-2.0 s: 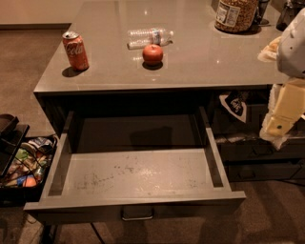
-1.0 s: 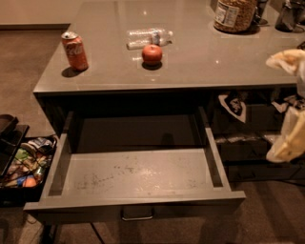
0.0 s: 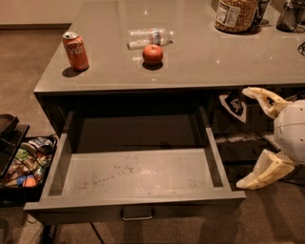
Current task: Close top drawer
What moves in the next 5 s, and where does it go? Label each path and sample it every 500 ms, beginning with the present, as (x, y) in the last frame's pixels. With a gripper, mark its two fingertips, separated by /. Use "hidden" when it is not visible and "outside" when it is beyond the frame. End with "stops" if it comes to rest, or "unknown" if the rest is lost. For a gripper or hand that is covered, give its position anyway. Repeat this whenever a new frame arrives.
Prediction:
robot gripper with yellow fingers: (243, 91)/(237, 185) (236, 102)/(236, 196) (217, 135)/(232, 226) (217, 143)/(223, 229) (214, 144)/(220, 228) (210, 149)/(217, 231) (207, 157)/(213, 236) (203, 169)/(205, 219) (202, 182)/(201, 204) (201, 193)/(200, 200) (199, 205)/(199, 211)

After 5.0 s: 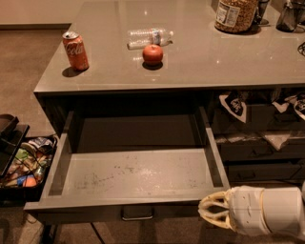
gray drawer with metal handle: (137, 160) (137, 160) (137, 160) (137, 159) (137, 154) (137, 138) (137, 137) (138, 135) (137, 131) (138, 124) (137, 117)
robot gripper with yellow fingers: (199, 205)/(199, 211) (193, 208)/(193, 214) (190, 209)/(189, 214) (191, 207)/(191, 212) (193, 201)/(193, 205) (189, 185)/(188, 189) (187, 182)/(187, 187) (184, 174)/(183, 179) (175, 166)/(175, 171) (171, 158)/(171, 162) (162, 144)/(162, 148)

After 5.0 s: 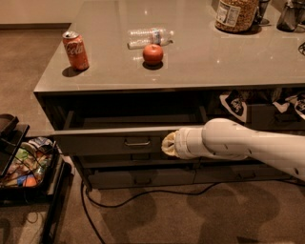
gray drawer with metal handle: (137, 117) (137, 117) (137, 117) (137, 115) (137, 112) (138, 109) stops
robot gripper with yellow fingers: (162, 144)/(162, 148) (165, 144)/(165, 148) (174, 141)/(173, 145) (180, 137)/(180, 141) (181, 134)/(180, 137) (181, 130)/(181, 134) (176, 129)/(176, 132) (176, 129)/(175, 132) (174, 128)/(173, 132) (174, 133)/(174, 137) (178, 138)/(177, 143)

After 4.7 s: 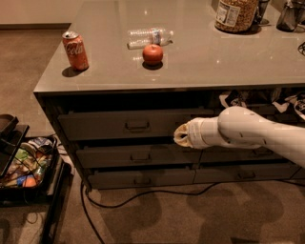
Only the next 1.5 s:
robot gripper with yellow fingers: (174, 134)/(174, 139) (179, 140)/(179, 145) (184, 147)/(184, 151) (188, 151)/(187, 155)

